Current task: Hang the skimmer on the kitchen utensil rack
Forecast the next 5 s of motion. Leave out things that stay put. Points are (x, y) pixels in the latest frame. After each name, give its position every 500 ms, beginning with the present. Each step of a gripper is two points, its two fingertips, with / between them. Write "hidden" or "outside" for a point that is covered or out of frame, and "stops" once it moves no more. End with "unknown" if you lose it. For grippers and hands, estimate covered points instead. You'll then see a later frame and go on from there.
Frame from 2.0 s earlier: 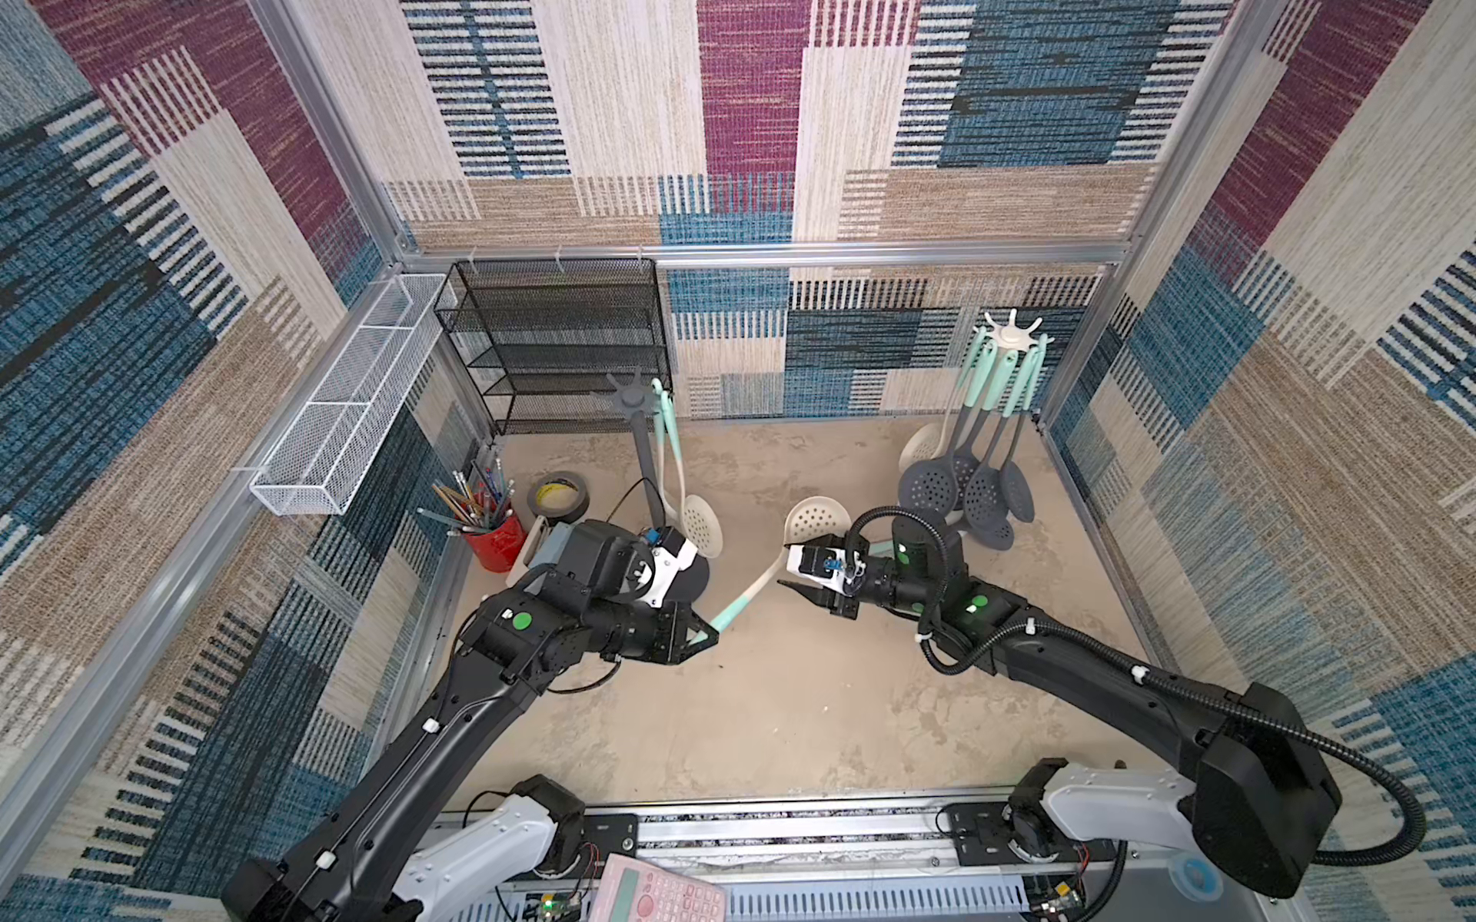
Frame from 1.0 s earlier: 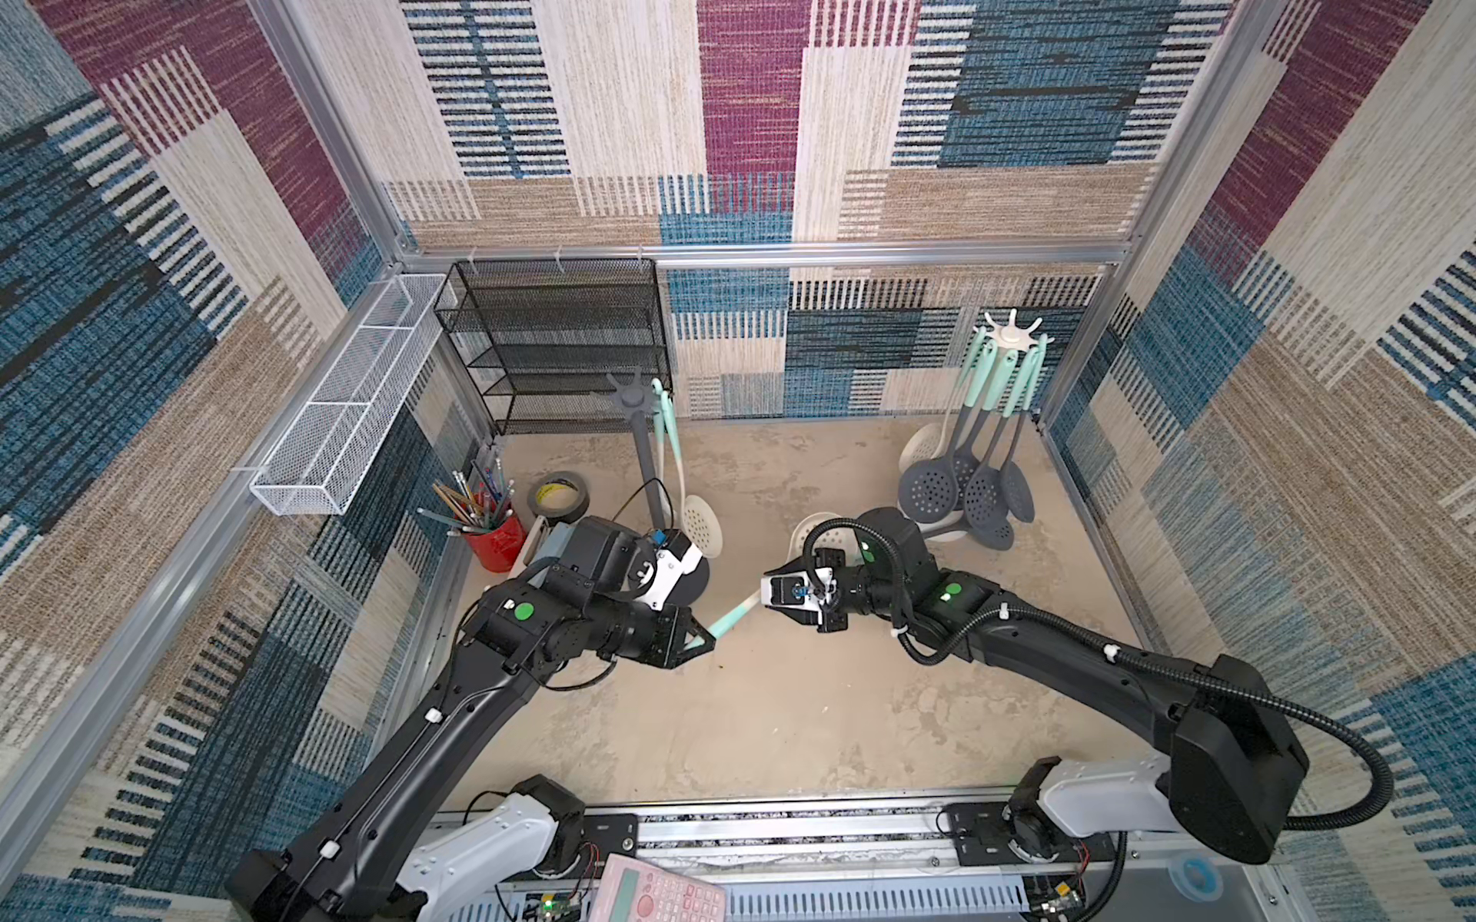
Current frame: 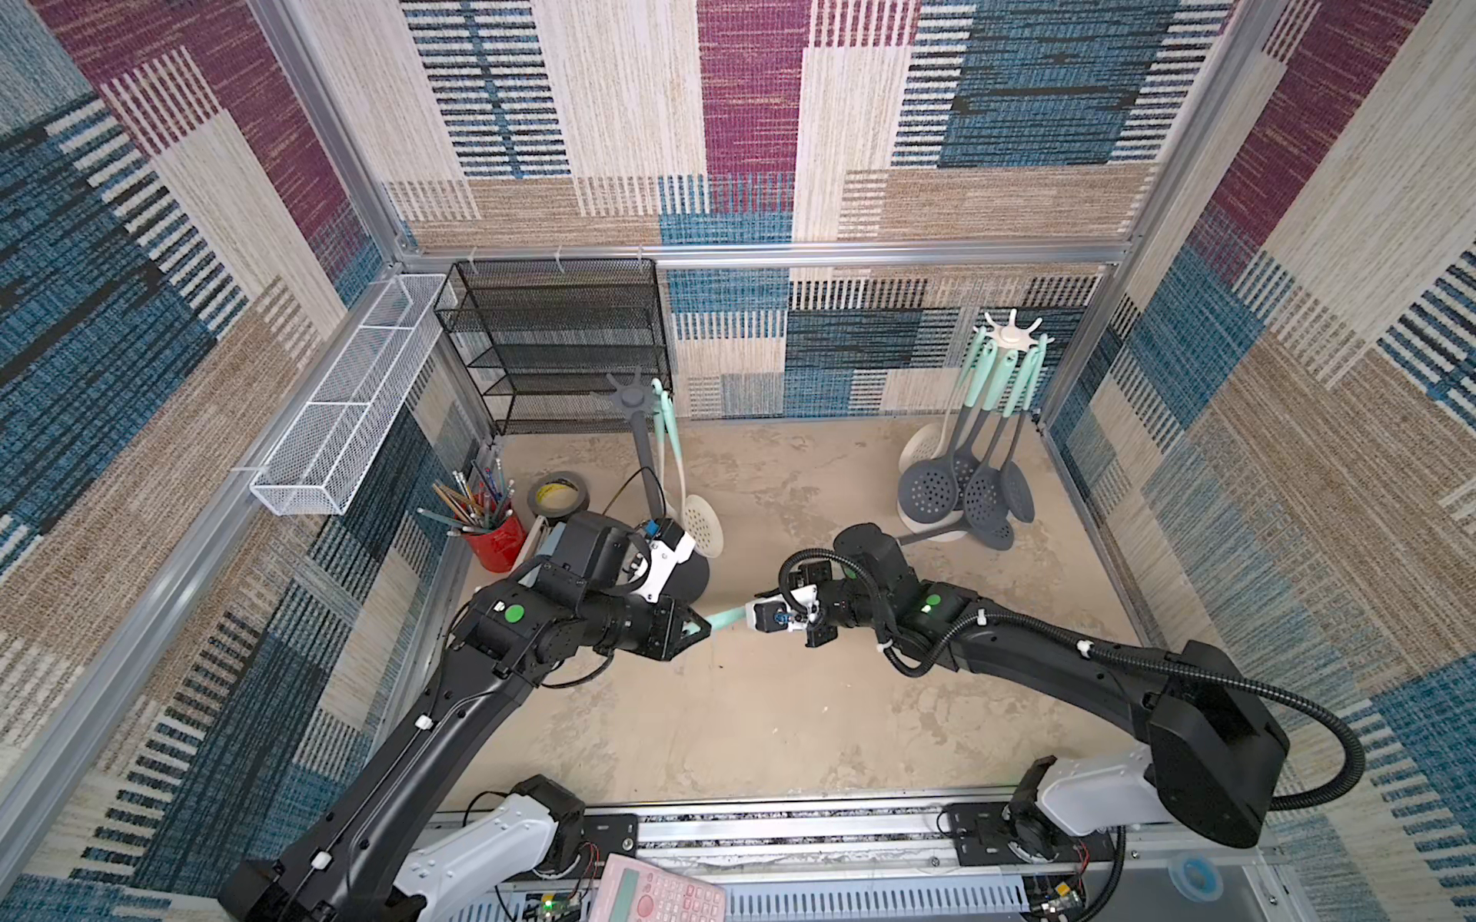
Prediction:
cream skimmer with mint handle: (796, 597) (804, 600) (812, 604) (776, 572) (741, 539) (706, 507) (692, 503) stops
robot's left gripper: (702, 630)/(708, 632) (679, 616)/(704, 623) (649, 604)/(687, 613) (637, 606)/(679, 613) (640, 607)/(681, 613) (636, 609)/(677, 615) (635, 608)/(677, 615) (641, 615)/(682, 621) (655, 614)/(694, 622) (661, 610)/(699, 619) (661, 602)/(699, 612)
robot's right gripper: (759, 604)/(759, 595) (769, 603)/(769, 595) (772, 602)/(773, 594) (751, 533)/(755, 526) (717, 501)/(722, 496) (684, 512)/(689, 507) (685, 518)/(698, 506) (774, 517)/(808, 504) (856, 556)/(882, 572) (862, 535)/(880, 559) (853, 514)/(868, 539)

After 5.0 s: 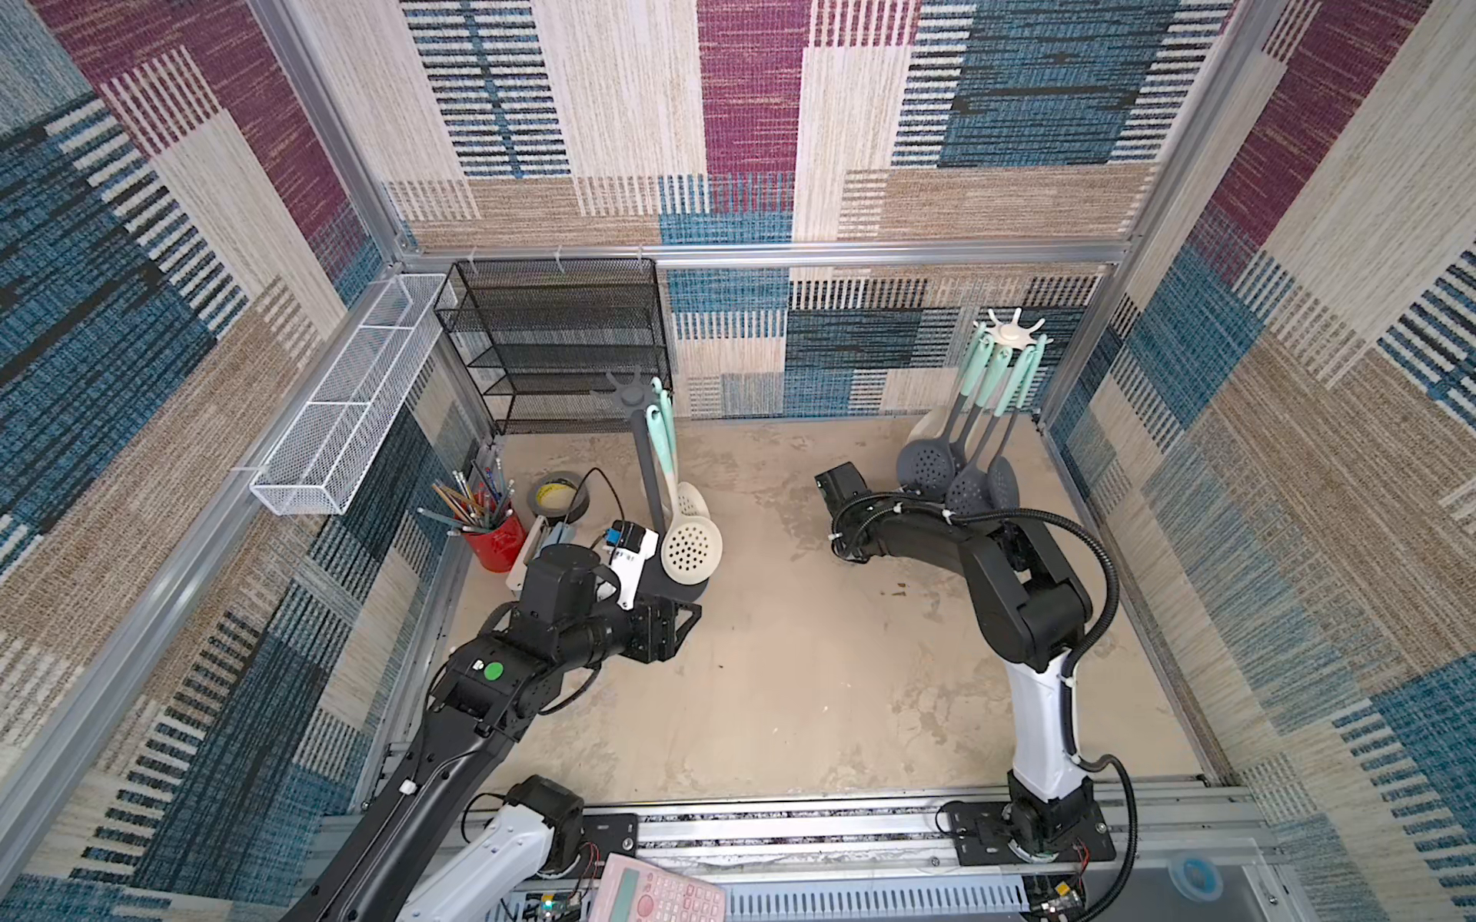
dark grey skimmer with mint handle: hidden hidden (936, 532) (933, 529) (930, 528) hidden hidden hidden (904, 565) (880, 581) (865, 592)
robot's left gripper: (661, 602)/(699, 612) (658, 599)/(697, 609) (663, 608)/(701, 620) (662, 612)/(699, 624) (668, 614)/(705, 627) (670, 610)/(706, 624) (670, 609)/(706, 624) (664, 613)/(700, 629) (667, 622)/(702, 638) stops
robot's right gripper: (853, 514)/(868, 539) (865, 534)/(868, 540) (842, 585)/(844, 589) (805, 591)/(807, 597) (848, 572)/(865, 604) (862, 537)/(878, 568) (869, 523)/(882, 548) (880, 537)/(882, 543) (886, 574)/(889, 581) (813, 604)/(819, 620) (804, 551)/(846, 564)

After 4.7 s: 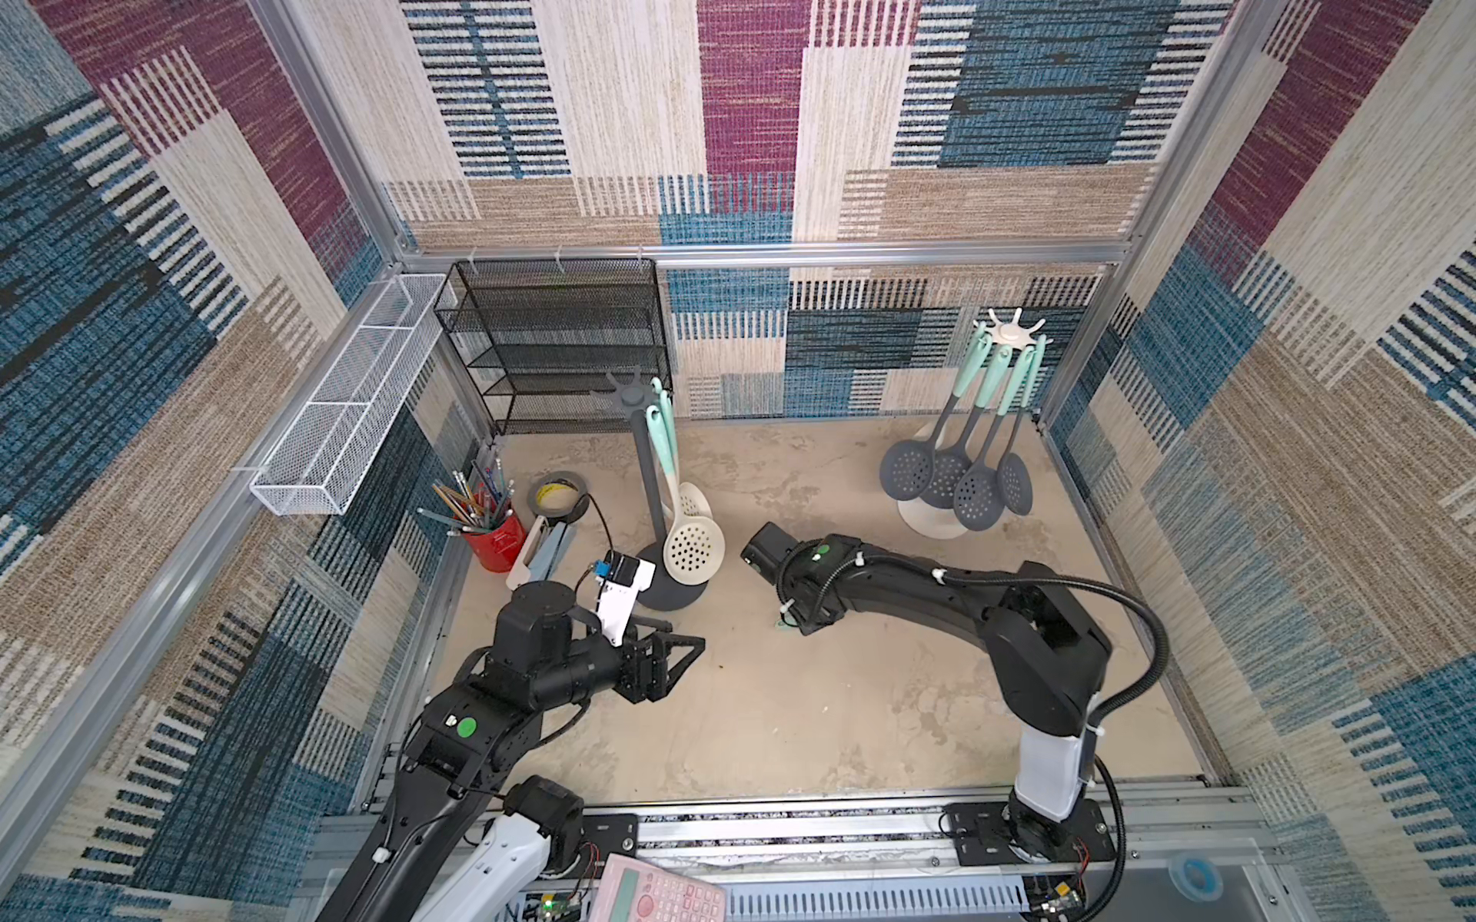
dark grey skimmer with mint handle: (865, 592) (865, 592) (865, 592) (865, 592) (865, 592) (865, 592) (853, 569) (833, 539) (793, 553) (749, 553) (717, 552)
robot's left gripper: (668, 627)/(703, 643) (657, 626)/(695, 641) (657, 625)/(697, 642) (658, 630)/(696, 646) (662, 629)/(700, 646) (662, 629)/(699, 646) (662, 617)/(699, 635) (665, 614)/(699, 633) (677, 600)/(707, 623) (669, 584)/(700, 610) (653, 580)/(684, 600)
robot's right gripper: (800, 580)/(816, 611) (813, 543)/(858, 531) (829, 586)/(850, 545) (831, 609)/(839, 569) (839, 615)/(843, 580) (870, 608)/(872, 588) (872, 552)/(872, 549) (826, 532)/(828, 529) (772, 554)/(773, 551) (715, 567)/(715, 563) (694, 561)/(694, 558)

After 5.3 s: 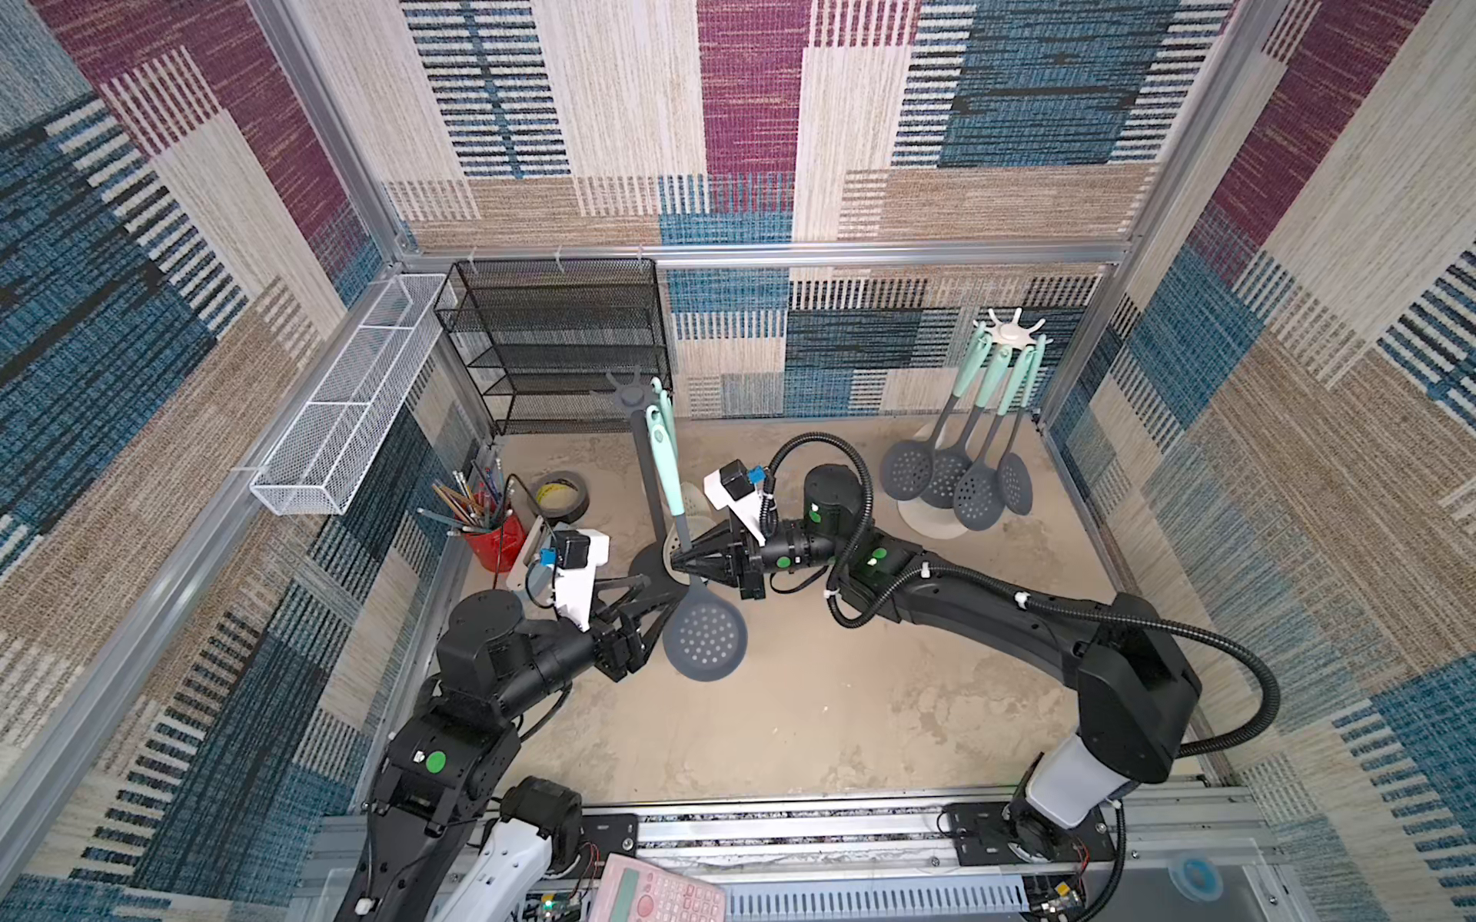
dark grey skimmer with mint handle: (701, 553) (671, 544) (664, 537) (667, 532) (667, 525) (660, 514) stops
robot's left gripper: (645, 581)/(677, 597) (631, 591)/(665, 604) (626, 593)/(661, 604) (625, 595)/(660, 606) (602, 589)/(652, 597) (557, 591)/(625, 587) (541, 603)/(608, 592) (537, 604)/(601, 593) (551, 581)/(610, 572) (563, 561)/(620, 559) (553, 564)/(608, 559)
robot's right gripper: (672, 562)/(672, 559) (645, 552)/(645, 550) (638, 543)/(639, 541) (640, 541)/(641, 539) (654, 515)/(672, 487) (776, 524)/(826, 480) (903, 561)/(966, 545) (937, 574)/(1001, 569) (935, 557)/(997, 549) (949, 536)/(1010, 530) (947, 542)/(1004, 537)

